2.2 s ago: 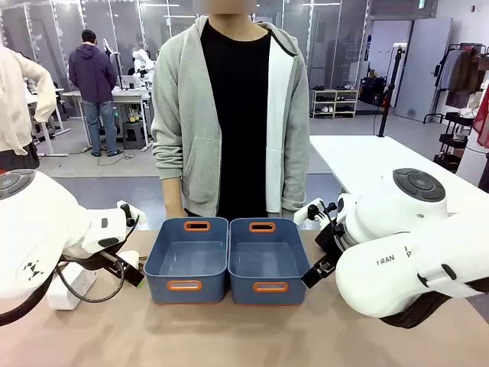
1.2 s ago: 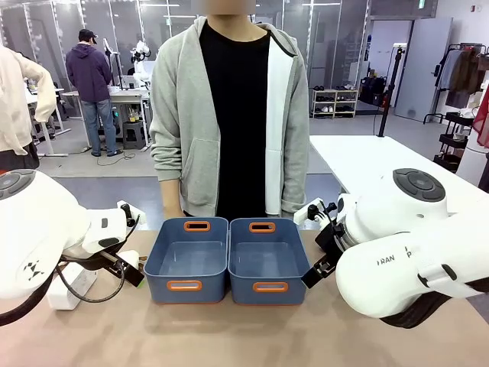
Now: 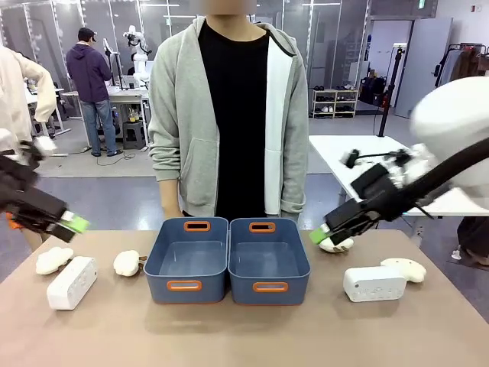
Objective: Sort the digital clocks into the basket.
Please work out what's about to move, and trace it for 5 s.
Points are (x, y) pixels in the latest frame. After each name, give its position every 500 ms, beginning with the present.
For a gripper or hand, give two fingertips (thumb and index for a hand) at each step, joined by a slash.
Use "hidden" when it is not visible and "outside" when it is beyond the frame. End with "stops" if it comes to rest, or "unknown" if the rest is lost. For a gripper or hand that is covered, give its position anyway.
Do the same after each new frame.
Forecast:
white cloud plush toy: (54, 260) (54, 260) (54, 260) (54, 260) (74, 253) (99, 245) (124, 237) (172, 219) (189, 261) stops
right gripper: (312, 239)/(332, 242) (397, 219)/(404, 242) (429, 215)/(432, 240) (436, 215)/(439, 241) (437, 216)/(440, 241) (437, 216)/(440, 241) (437, 216)/(440, 241) (437, 216)/(440, 241) (423, 225)/(428, 239) (396, 265)/(397, 245) (394, 275)/(386, 248)
hand on the left: (185, 229)/(179, 240) (184, 229)/(178, 240) (180, 228)/(174, 239) (152, 213)/(152, 227) (143, 215)/(138, 229) (140, 223)/(128, 235) (137, 230)/(117, 241) (173, 206)/(160, 216) (196, 246)/(192, 258) (199, 245)/(195, 259) (185, 230)/(179, 240)
hand on the right: outside outside outside outside outside outside outside (296, 232)/(298, 241) (307, 226)/(307, 233) (298, 226)/(299, 232) (291, 220)/(292, 227)

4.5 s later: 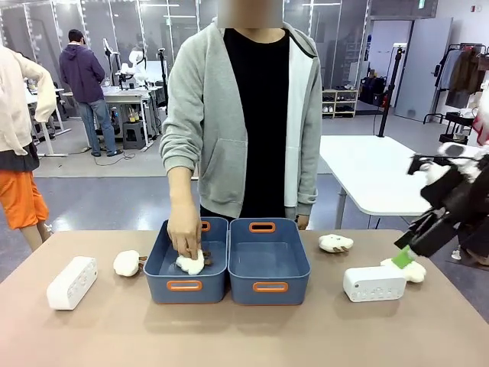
white digital clock: (374, 284) (374, 284) (374, 284) (374, 284) (375, 284) (377, 285) (407, 274) (447, 260) (460, 255) (456, 255) (422, 241)
white cloud plush toy: (335, 243) (335, 243) (335, 243) (335, 243) (333, 242) (325, 241) (255, 224) (193, 251) (176, 267) stops
right gripper: (396, 265)/(397, 245) (394, 275)/(386, 248) (388, 284)/(375, 254) (377, 294)/(368, 266) (371, 300)/(367, 274) (369, 295)/(368, 276) (396, 285)/(398, 267) (439, 267)/(440, 252) (453, 261)/(454, 246) (449, 261)/(449, 247) (411, 247)/(413, 233)
hand on the left: (199, 245)/(195, 259) (185, 230)/(179, 240) (171, 225)/(165, 233) (171, 233)/(166, 242) (188, 231)/(182, 241) (200, 222)/(193, 233) (199, 217)/(193, 227) (195, 214)/(190, 222) (190, 219)/(186, 228) (186, 229)/(180, 239) (183, 233)/(178, 243)
hand on the right: (298, 226)/(299, 232) (291, 220)/(292, 227) (288, 218)/(290, 225) (291, 221)/(293, 229) (299, 225)/(304, 236) (316, 231)/(330, 251) (247, 222)/(260, 238) (193, 238)/(196, 258) (223, 228)/(225, 245) (295, 203)/(301, 208) outside

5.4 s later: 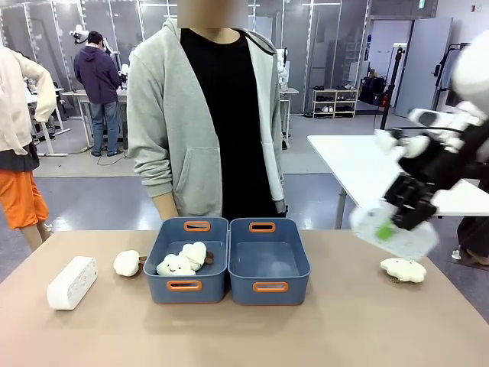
white digital clock: (394, 230) (349, 241) (304, 251) (268, 262) (267, 273) stops
white cloud plush toy: (128, 263) (128, 263) (128, 263) (128, 263) (128, 263) (130, 261) (143, 248) (151, 223) (167, 222) (198, 252) (204, 266)
right gripper: (380, 236)/(384, 222) (337, 249)/(340, 234) (293, 262)/(296, 246) (259, 274)/(261, 258) (265, 278)/(265, 262) (269, 278)/(268, 255) (267, 275)/(265, 252) (280, 256)/(279, 236) (340, 237)/(342, 229) (400, 239)/(407, 241) outside
hand on the left: (181, 237)/(176, 247) (188, 232)/(182, 242) (195, 227)/(189, 238) (192, 222)/(187, 232) (157, 224)/(150, 232) (144, 246)/(126, 257) (155, 238)/(142, 248) (160, 214)/(146, 224) (176, 211)/(159, 220) (208, 237)/(193, 249) (196, 244)/(189, 257)

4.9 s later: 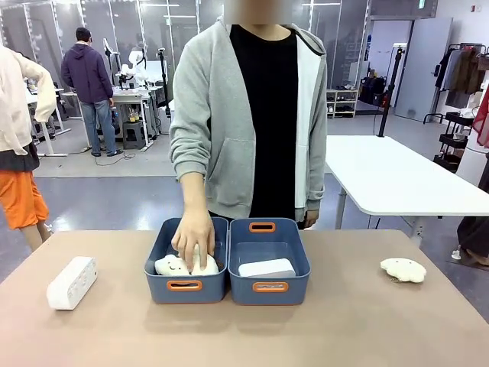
white digital clock: (72, 283) (72, 283) (72, 283) (72, 283) (72, 283) (72, 283) (72, 283) (70, 282) (64, 280) (21, 248) (17, 230)
white cloud plush toy: (403, 270) (403, 270) (403, 270) (403, 270) (403, 270) (382, 267) (272, 247) (203, 241) (194, 256) (193, 251) (193, 251)
left gripper: outside outside outside outside (47, 254)/(13, 255) (66, 273)/(27, 277) (79, 282)/(43, 284) (84, 286)/(52, 285) (79, 284)/(52, 278) (31, 253)/(15, 246) (19, 241)/(15, 232)
hand on the left: (212, 254)/(203, 268) (131, 206)/(132, 211) (171, 221)/(165, 230) (176, 219)/(169, 229) (189, 216)/(183, 225) (192, 211)/(188, 217) (183, 213)/(179, 218) (174, 215)/(170, 221) (166, 219)/(162, 226) (166, 227)/(161, 236) (171, 232)/(166, 242)
hand on the right: (306, 223)/(307, 228) (296, 222)/(299, 226) (290, 215)/(292, 219) (327, 218)/(335, 227) (369, 242)/(397, 247) (362, 263)/(389, 272) (263, 242)/(279, 252) (199, 234)/(205, 245) (188, 243)/(183, 258) (222, 207)/(226, 217) outside

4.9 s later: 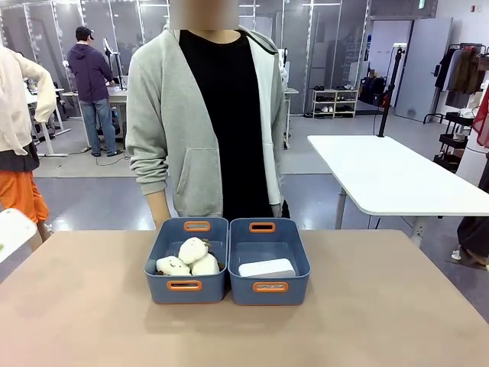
white digital clock: (2, 238) (90, 207) (206, 211) (256, 223) (259, 236) (263, 248) (266, 257) (266, 252) stops
left gripper: (2, 248)/(0, 241) (95, 219)/(87, 207) (207, 226)/(204, 213) (258, 236)/(255, 225) (259, 245)/(257, 234) (261, 254)/(258, 242) (262, 261)/(260, 249) (263, 262)/(260, 245) (262, 259)/(258, 242) (257, 251)/(250, 237) (251, 244)/(243, 233)
hand on the left: (171, 232)/(166, 242) (176, 229)/(170, 239) (199, 219)/(193, 229) (207, 219)/(201, 229) (194, 219)/(188, 228) (181, 218)/(176, 227) (171, 218)/(167, 226) (177, 220)/(172, 230) (181, 222)/(176, 232) stops
hand on the right: outside (294, 220)/(297, 227) outside (307, 232)/(310, 239) outside outside outside outside outside outside outside

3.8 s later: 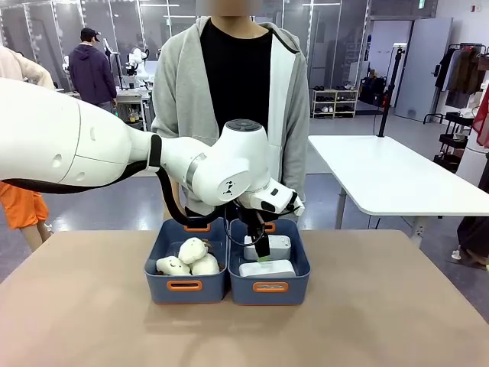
left gripper: (264, 262)/(261, 243) (259, 254)/(253, 239) (254, 247)/(246, 235) (248, 239)/(239, 231) (243, 231)/(232, 227) (237, 223)/(224, 223) (223, 212)/(209, 217) (149, 212)/(145, 231) (71, 228)/(78, 255) (38, 227)/(51, 256) (11, 227)/(29, 257)
hand on the left: (180, 222)/(175, 232) (182, 222)/(176, 232) (183, 222)/(178, 232) (185, 222)/(179, 232) (187, 222)/(181, 232) (188, 222)/(182, 232) (190, 222)/(184, 232) stops

